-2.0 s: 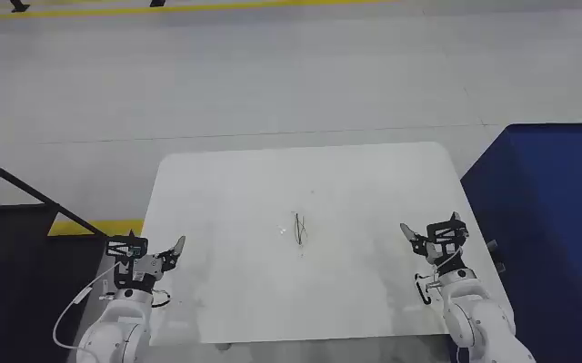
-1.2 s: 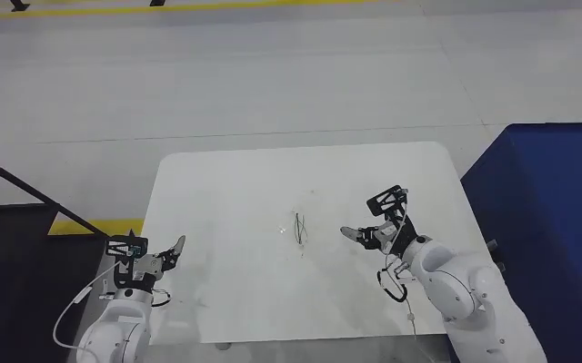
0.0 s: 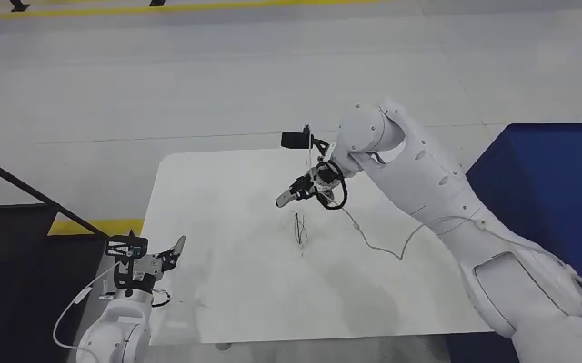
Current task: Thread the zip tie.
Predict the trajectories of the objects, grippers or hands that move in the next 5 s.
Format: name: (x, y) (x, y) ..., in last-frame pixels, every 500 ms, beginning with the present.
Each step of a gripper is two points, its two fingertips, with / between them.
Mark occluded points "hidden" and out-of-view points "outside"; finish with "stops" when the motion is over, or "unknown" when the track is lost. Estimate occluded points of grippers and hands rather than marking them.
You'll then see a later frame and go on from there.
black zip tie: (298, 229) (298, 229) (298, 229) (299, 232) (300, 234) (299, 235) (296, 234) (286, 228) (260, 214) (254, 212) (245, 204)
robot's left gripper: (130, 231)/(188, 237) (130, 231)/(188, 237) (130, 231)/(188, 237) (130, 231)/(188, 237) (130, 231)/(188, 237) (130, 231)/(188, 237) (130, 231)/(188, 237) (130, 231)/(188, 237) (130, 231)/(188, 237) (139, 233)/(196, 241) (200, 265)/(226, 268)
robot's right gripper: (276, 204)/(322, 197) (271, 219)/(315, 220) (283, 230)/(302, 230) (289, 233)/(307, 232) (294, 243)/(311, 240) (301, 246)/(302, 246) (299, 238)/(300, 238) (283, 230)/(283, 230) (260, 222)/(261, 222) (254, 220)/(254, 220) (244, 212)/(244, 212)

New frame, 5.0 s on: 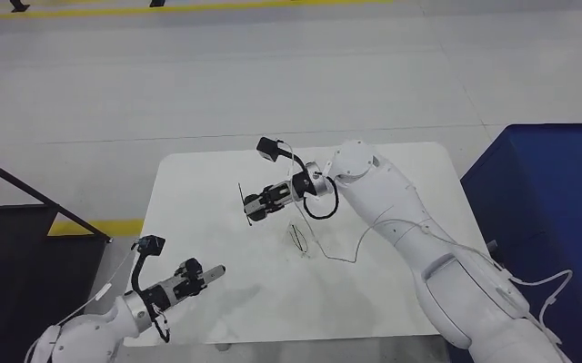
black zip tie: (245, 204) (237, 209) (234, 211) (234, 211) (234, 214) (234, 217) (233, 228) (238, 240) (246, 252) (249, 250) (253, 246)
robot's left gripper: (200, 265)/(226, 268) (237, 263)/(225, 241) (242, 241)/(223, 220) (243, 237)/(233, 226) (246, 234)/(239, 228) (244, 233)/(242, 232) (238, 233)/(238, 233) (239, 251)/(238, 250) (241, 259)/(241, 259) (252, 262)/(251, 262) (252, 262)/(252, 261)
robot's right gripper: (244, 212)/(244, 212) (238, 216)/(238, 217) (232, 224)/(232, 224) (233, 219)/(233, 219) (233, 223)/(233, 223) (233, 227)/(233, 227) (239, 211)/(240, 219) (268, 181)/(269, 234) (252, 208)/(257, 266) (246, 234)/(249, 260) (249, 251)/(249, 253)

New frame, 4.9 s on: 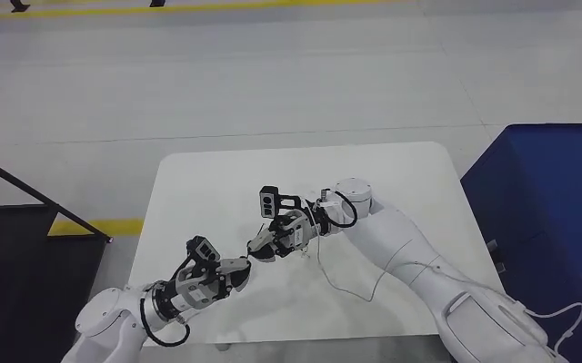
black zip tie: (253, 246) (252, 249) (254, 252) (253, 253) (253, 248) (252, 248) (252, 248) (254, 247) (252, 249) (260, 253) (264, 252)
robot's left gripper: (252, 262)/(252, 261) (253, 267)/(252, 267) (256, 277)/(243, 260) (250, 266)/(250, 266) (261, 278)/(240, 249) (261, 273)/(251, 259) (256, 261)/(255, 260) (254, 260)/(253, 260) (244, 259)/(244, 259) (259, 267)/(258, 266) (259, 264)/(258, 263)
robot's right gripper: (248, 249)/(249, 253) (251, 252)/(251, 252) (255, 250)/(255, 251) (254, 251)/(254, 251) (255, 245)/(255, 246) (252, 247)/(252, 247) (253, 246)/(253, 246) (256, 246)/(256, 247) (264, 215)/(263, 258) (265, 220)/(264, 282) (254, 250)/(256, 263)

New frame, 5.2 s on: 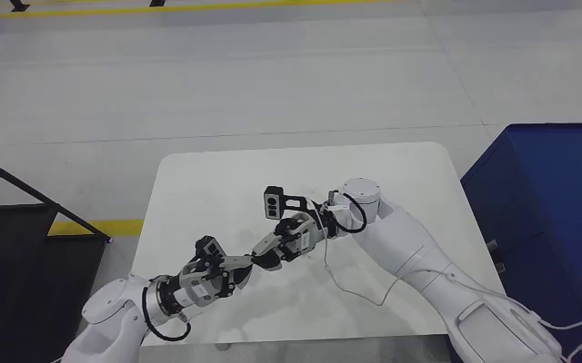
black zip tie: (264, 251) (258, 250) (256, 250) (256, 250) (256, 246) (257, 241) (274, 252) (292, 267) (303, 303) (314, 349) (373, 343)
robot's left gripper: (257, 262)/(257, 261) (254, 266)/(254, 265) (255, 267)/(254, 267) (254, 266)/(254, 265) (258, 284)/(234, 251) (256, 267)/(222, 210) stops
robot's right gripper: (253, 254)/(254, 260) (251, 248)/(252, 256) (248, 255)/(249, 261) (250, 258)/(250, 258) (253, 253)/(254, 254) (255, 259)/(255, 260) (262, 275)/(262, 274) (282, 266)/(282, 266) (310, 274)/(309, 273) outside outside

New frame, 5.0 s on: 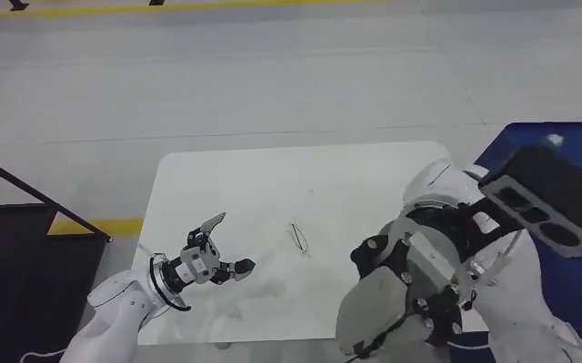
black zip tie: (373, 343) (401, 271) (320, 301) (276, 244) (307, 283) (343, 335) (376, 254) (366, 205) (337, 205) (309, 227) (291, 240)
robot's left gripper: (256, 267)/(223, 210) (256, 267)/(223, 210) (256, 267)/(223, 210) (256, 267)/(223, 210) (256, 267)/(223, 210) (256, 267)/(223, 210) (256, 267)/(223, 210) (256, 266)/(222, 210) (249, 250)/(196, 227) (265, 249)/(235, 246) (271, 247)/(256, 243)
robot's right gripper: outside (416, 279)/(414, 279) (323, 324)/(321, 323) (264, 263)/(264, 263) (306, 298)/(305, 298) outside (385, 236)/(384, 236) (384, 239)/(382, 239) (348, 195)/(348, 196) (291, 241)/(291, 241) (283, 243)/(283, 243)

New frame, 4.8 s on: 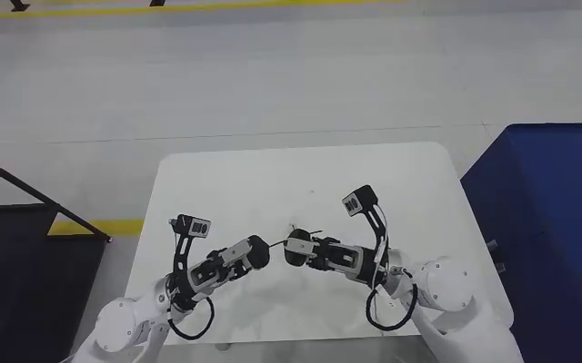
black zip tie: (292, 239) (290, 243) (291, 242) (291, 246) (296, 257) (296, 257) (298, 259) (299, 259) (299, 258) (346, 227) (393, 197)
robot's left gripper: (268, 246)/(248, 243) (275, 247)/(265, 244) (273, 243)/(273, 243) (275, 245)/(275, 244) (279, 254)/(279, 254) (278, 255)/(277, 255) (280, 260)/(280, 260) (281, 263)/(281, 262) (281, 264)/(275, 262) (280, 270)/(243, 259) (280, 270)/(243, 259)
robot's right gripper: (284, 243)/(284, 243) (281, 249)/(281, 249) (285, 245)/(285, 245) (298, 237)/(289, 245) (299, 250)/(288, 256) (284, 255)/(283, 255) (283, 259)/(283, 259) (284, 261)/(284, 261) (284, 259)/(284, 259) (293, 251)/(293, 251) (387, 186)/(387, 186)

